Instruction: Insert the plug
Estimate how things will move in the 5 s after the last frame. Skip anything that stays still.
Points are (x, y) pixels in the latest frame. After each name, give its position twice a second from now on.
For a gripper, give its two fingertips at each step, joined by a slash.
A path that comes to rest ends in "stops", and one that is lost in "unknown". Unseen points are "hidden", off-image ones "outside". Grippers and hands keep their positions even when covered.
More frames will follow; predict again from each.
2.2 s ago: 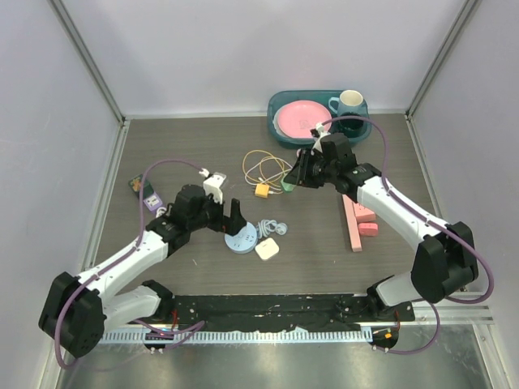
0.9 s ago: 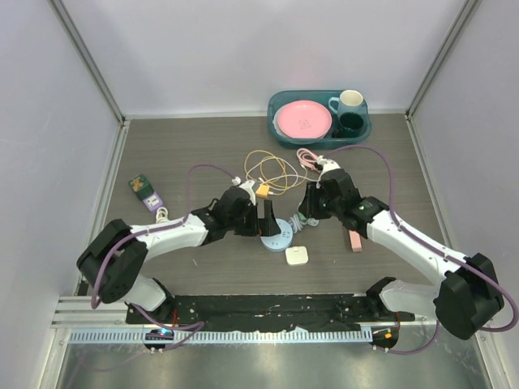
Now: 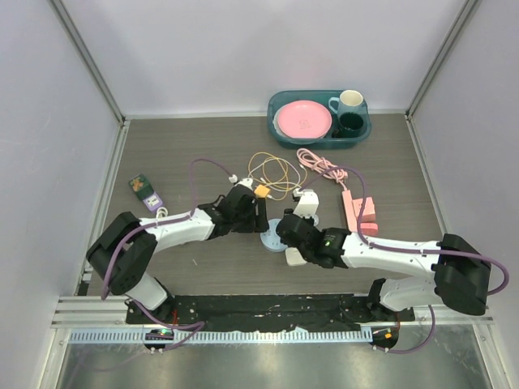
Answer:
robot's left gripper: (250, 226)/(268, 226) (260, 228)/(270, 227) (262, 229)/(270, 227) (262, 230)/(270, 228) (261, 231)/(269, 229) (261, 232)/(268, 230) (256, 228)/(263, 226) (235, 216)/(257, 210) (232, 198)/(258, 193) (245, 181)/(269, 192) (257, 183)/(272, 197)
robot's right gripper: (284, 227)/(292, 227) (285, 226)/(293, 227) (283, 225)/(291, 227) (286, 228)/(294, 230) (283, 230)/(291, 230) (282, 231)/(290, 231) (277, 227)/(285, 228) (277, 226)/(285, 225) (277, 227)/(305, 223) (306, 200)/(335, 201) (317, 198)/(346, 200)

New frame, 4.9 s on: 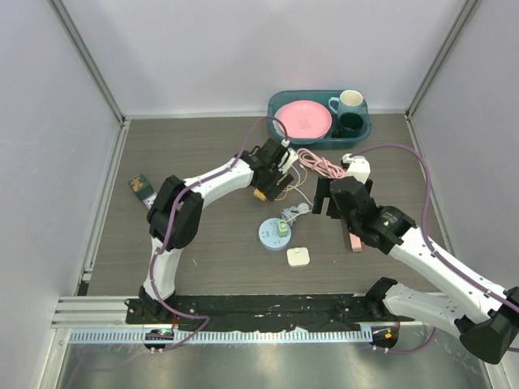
yellow plug: (261, 193) (260, 192) (252, 187) (247, 181) (251, 184) (258, 186) (263, 189) (262, 192) (263, 203) (266, 218) (268, 225)
robot's left gripper: (257, 181)/(273, 196) (257, 191)/(267, 200) (246, 184)/(257, 187) (242, 185)/(252, 183) (246, 187)/(256, 185) (248, 186)/(258, 185) (256, 188)/(265, 188) (252, 193)/(265, 192) (213, 183)/(240, 186) (178, 181)/(210, 188) (179, 192)/(209, 196)
robot's right gripper: (317, 198)/(346, 200) (318, 200)/(347, 201) (310, 200)/(337, 200) (277, 189)/(301, 189) (256, 180)/(276, 186) (253, 178)/(269, 184) (257, 176)/(267, 180) (257, 187)/(262, 188) (258, 195)/(265, 195) (260, 222)/(268, 220) (262, 222)/(269, 220)

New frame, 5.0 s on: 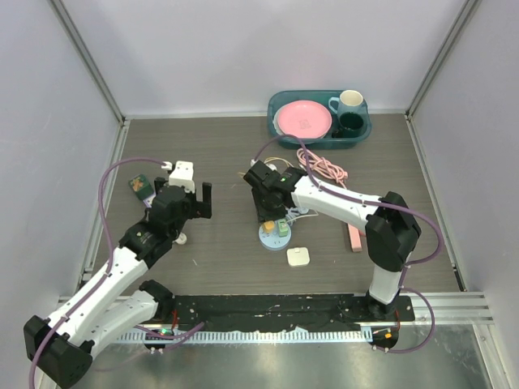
green plug: (282, 229) (283, 229) (283, 229) (283, 229) (283, 229) (283, 229) (284, 228) (285, 226) (285, 224) (285, 224) (276, 216)
robot's left gripper: (178, 192)/(209, 196) (177, 193)/(207, 195) (176, 193)/(207, 195) (175, 194)/(205, 195) (174, 194)/(205, 194) (174, 194)/(204, 194) (174, 194)/(204, 194) (179, 195)/(209, 197) (199, 196)/(226, 202) (242, 204)/(262, 217) (234, 197)/(258, 209)
robot's right gripper: (262, 222)/(270, 220) (265, 227)/(272, 226) (265, 228)/(272, 226) (265, 228)/(272, 227) (265, 229)/(272, 227) (267, 230)/(274, 229) (265, 228)/(273, 227) (244, 215)/(268, 207) (273, 198)/(298, 196) (308, 206)/(327, 218) (270, 193)/(288, 201)

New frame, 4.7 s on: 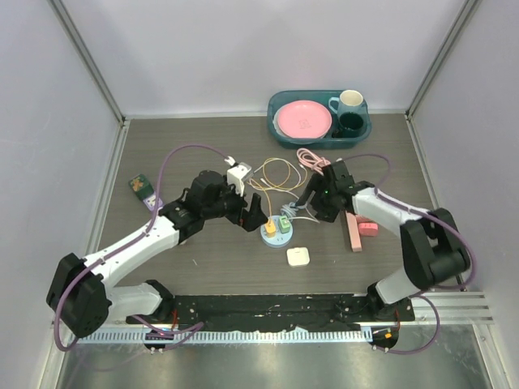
round blue power socket: (277, 232) (269, 222) (265, 217) hidden hidden (265, 216) (265, 216) (265, 216) hidden (265, 216) (265, 216)
green plug: (285, 224) (271, 211) (264, 204) hidden hidden (264, 204) (264, 204) (264, 204) hidden hidden hidden
yellow plug: (269, 228) (267, 222) (266, 217) hidden hidden (266, 217) (266, 217) (266, 217) hidden (266, 217) (266, 217)
white square plug adapter: (298, 257) (298, 257) (298, 257) (298, 257) (298, 257) (298, 257) (298, 257) (299, 257) (301, 250) (295, 215) (302, 207)
robot's left gripper: (247, 204)/(267, 218) (224, 195)/(249, 206) (211, 198)/(238, 208) (237, 208)/(258, 226) (287, 227)/(299, 253) (301, 238)/(308, 266) (296, 243)/(302, 268) (294, 246)/(299, 268) (297, 249)/(302, 265) (286, 215)/(299, 224) (295, 209)/(309, 211)
robot's right gripper: (297, 204)/(315, 216) (246, 187)/(264, 192) (233, 170)/(253, 168) (298, 149)/(328, 148) (348, 182)/(379, 187) (362, 191)/(394, 199) (363, 194)/(395, 200) (361, 194)/(393, 200) (351, 195)/(382, 200) (335, 189)/(362, 191) (315, 192)/(331, 202)

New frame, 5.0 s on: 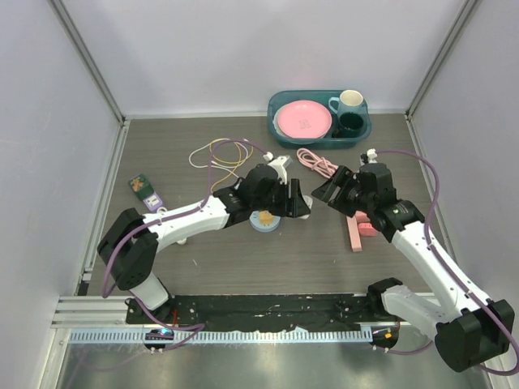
white square plug adapter: (302, 207) (304, 203) (304, 204) (295, 198) (279, 204) (279, 207) (280, 208) (281, 208) (282, 209) (283, 209) (281, 203)
robot's left gripper: (296, 209)/(309, 210) (300, 203)/(313, 203) (292, 201)/(312, 202) (253, 187)/(278, 190) (219, 196)/(243, 195) (220, 198)/(244, 197) stops
robot's right gripper: (313, 193)/(328, 202) (305, 192)/(316, 200) (307, 195)/(310, 197) (293, 190)/(297, 191) (277, 196)/(281, 196) (280, 201)/(283, 201) (278, 201)/(282, 201) (277, 202)/(280, 202) (278, 201)/(282, 201) (280, 202)/(284, 201) (280, 197)/(284, 196)

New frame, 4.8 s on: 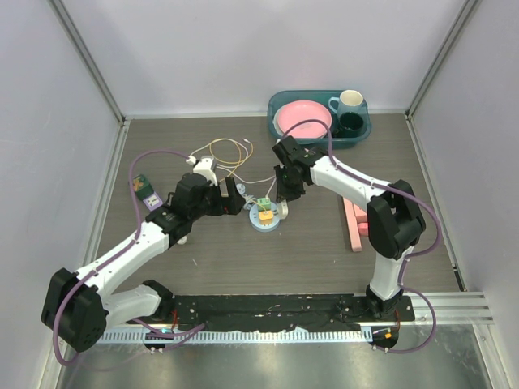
white square plug adapter: (282, 209) (279, 190) (275, 177) (271, 176) (271, 178) (271, 177) (269, 175) (268, 172) (269, 170) (275, 171) (276, 173)
robot's left gripper: (220, 200)/(245, 200) (232, 182)/(252, 185) (253, 174)/(265, 178) (260, 172)/(266, 173) (264, 173)/(265, 173) (264, 171)/(264, 171) (261, 164)/(261, 164) (260, 164)/(260, 163) (256, 171)/(257, 168) (242, 179)/(248, 179) (252, 179)/(258, 180)
robot's right gripper: (279, 201)/(283, 201) (286, 173)/(290, 174) (275, 170)/(277, 170) (273, 169)/(274, 169) (275, 170)/(276, 171) (276, 168)/(277, 169) (265, 174)/(268, 174) (264, 169)/(266, 169) (265, 171)/(266, 171) (275, 170)/(278, 170) (273, 173)/(274, 173)

